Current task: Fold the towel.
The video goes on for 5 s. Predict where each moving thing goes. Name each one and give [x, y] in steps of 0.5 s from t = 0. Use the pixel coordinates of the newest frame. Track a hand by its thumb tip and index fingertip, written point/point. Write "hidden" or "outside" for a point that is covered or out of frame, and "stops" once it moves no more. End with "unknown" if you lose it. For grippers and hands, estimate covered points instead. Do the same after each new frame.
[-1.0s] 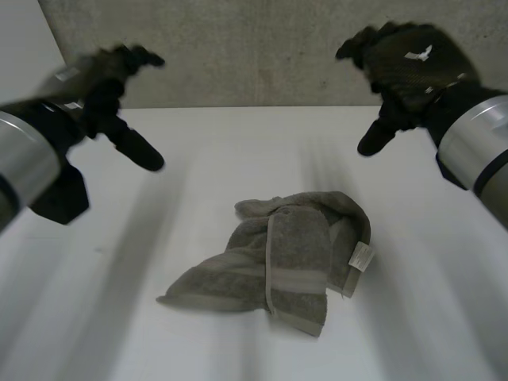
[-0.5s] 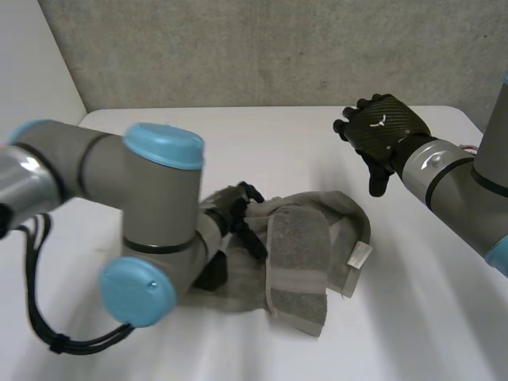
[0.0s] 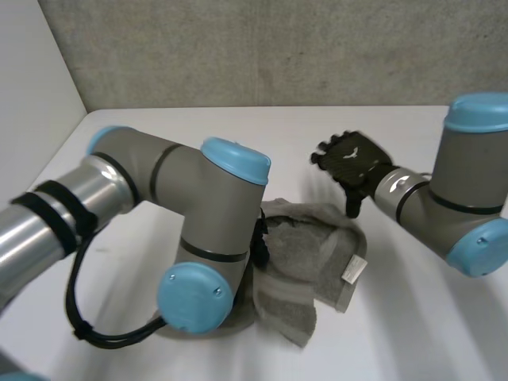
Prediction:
gray towel: [274, 271] [216, 249] [214, 264] [214, 264] [234, 181] [247, 226] [255, 244] [256, 244] [254, 246] [256, 236] [267, 240]
left robot hand: [264, 260]/[266, 234] [211, 215]/[217, 198] [189, 289]/[202, 256] [190, 285]/[200, 250] [197, 160]/[199, 140] [180, 237]/[190, 210] [167, 259]/[175, 213] [159, 293]/[162, 253] [170, 286]/[172, 261] [152, 251]/[158, 231] [127, 223]/[138, 205]
right robot hand: [352, 214]/[314, 161] [286, 195]/[275, 187] [303, 242]/[281, 199] [267, 235]/[253, 193] [319, 130]/[313, 113] [364, 216]/[347, 193] [388, 245]/[370, 212] [386, 254]/[369, 220] [384, 257]/[367, 221] [397, 245]/[379, 212] [411, 222]/[388, 185]

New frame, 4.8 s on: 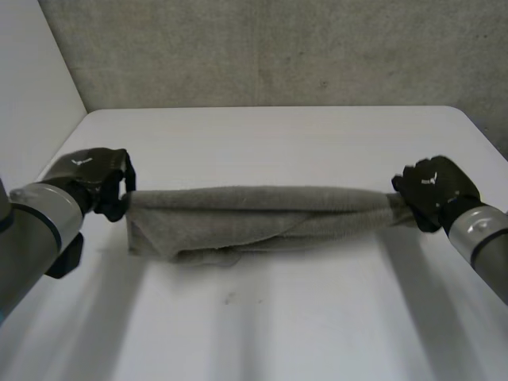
gray towel: [258, 221] [282, 268] [281, 270] [275, 232] [248, 60] [239, 166] [252, 198] [258, 202] stops
left robot hand: [121, 210]/[131, 193] [136, 242]/[149, 222] [136, 254]/[149, 232] [130, 216]/[142, 194] [111, 21]/[115, 5] [143, 207]/[153, 193] [117, 258]/[130, 213] [141, 252]/[168, 199] [149, 247]/[188, 211] [162, 242]/[200, 209] [151, 245]/[185, 217]
right robot hand: [421, 225]/[401, 198] [398, 217]/[367, 164] [375, 233]/[351, 201] [371, 199]/[353, 184] [422, 26]/[414, 6] [388, 197]/[373, 173] [425, 226]/[413, 204] [426, 234]/[416, 212] [425, 240]/[414, 217] [425, 244]/[414, 220] [425, 245]/[413, 220]

